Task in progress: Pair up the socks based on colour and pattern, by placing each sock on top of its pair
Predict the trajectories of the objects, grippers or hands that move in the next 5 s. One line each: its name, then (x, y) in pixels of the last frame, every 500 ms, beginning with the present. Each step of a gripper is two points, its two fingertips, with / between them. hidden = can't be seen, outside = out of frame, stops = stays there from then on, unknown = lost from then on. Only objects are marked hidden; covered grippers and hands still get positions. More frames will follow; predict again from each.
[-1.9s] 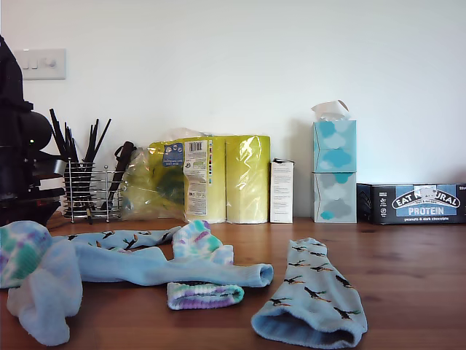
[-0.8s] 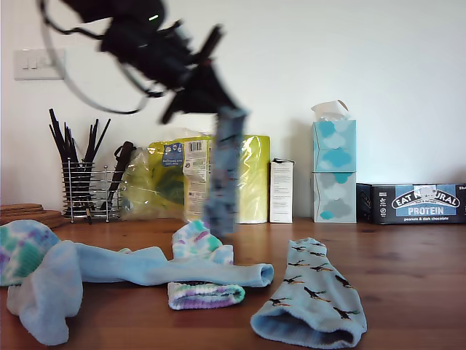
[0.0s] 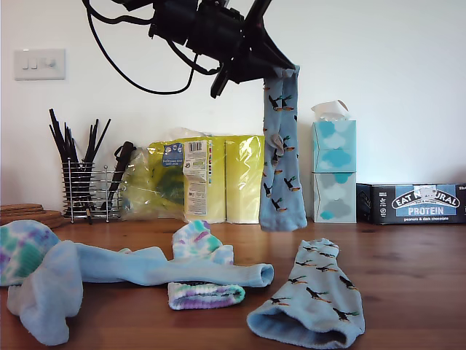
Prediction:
blue toucan-pattern sock: (281, 147) (319, 157) (318, 185) (328, 241) (339, 290) stops
plain light blue sock: (154, 267) (154, 267) (154, 267) (154, 267) (154, 267) (154, 267) (154, 267) (154, 267) (154, 267) (154, 268) (137, 217)
plain light blue sock: (48, 293) (48, 293) (48, 293) (48, 293) (48, 293) (48, 293) (48, 293) (48, 293) (48, 293) (48, 293) (33, 298)
left gripper: (296, 68)/(284, 74) (345, 74)/(331, 82) (348, 118)/(328, 125) (347, 145)/(318, 162) (339, 161)/(307, 184) (310, 156)/(298, 162) (227, 150)/(222, 152) (125, 202)/(120, 205) (151, 228)/(147, 230) (145, 282)/(140, 284) (123, 219)/(118, 220)

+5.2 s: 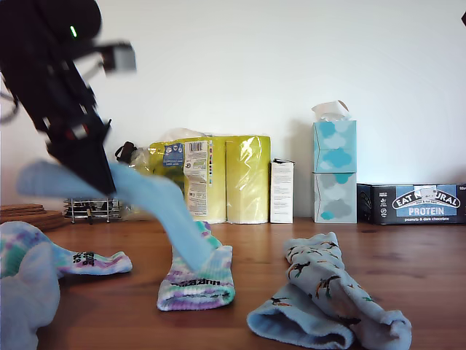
plain light blue sock: (130, 197) (69, 229) (57, 271) (66, 273) stops
plain light blue sock: (27, 300) (26, 302) (22, 309) stops
pastel tie-dye sock: (44, 254) (44, 254) (44, 254) (44, 254) (44, 254) (44, 257) (74, 226) (143, 146) (146, 109) (45, 36) (167, 40)
left gripper: (114, 193)/(109, 195) (38, 198)/(31, 200) outside outside (51, 206)/(46, 207) (39, 257)/(34, 257) (74, 201)/(69, 203) (149, 69)/(144, 73) (210, 17)/(205, 22) outside outside
right gripper: outside outside outside outside outside outside (418, 8)/(424, 17) (314, 31)/(322, 41) (279, 0)/(284, 1) outside outside

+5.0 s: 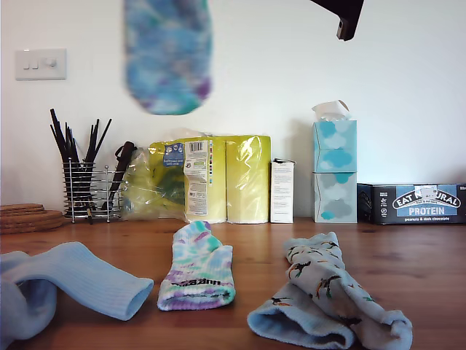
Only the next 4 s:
pastel tie-dye sock: (167, 40) (158, 41) (148, 43) (138, 44) (179, 98) (208, 135) (204, 140) (199, 127) (204, 172)
pastel tie-dye sock: (197, 270) (197, 270) (197, 270) (197, 270) (205, 268) (209, 268) stops
right gripper: outside outside outside outside outside (225, 1)/(229, 4) (208, 35)/(212, 38) (203, 47)/(206, 49) (190, 123)/(195, 126)

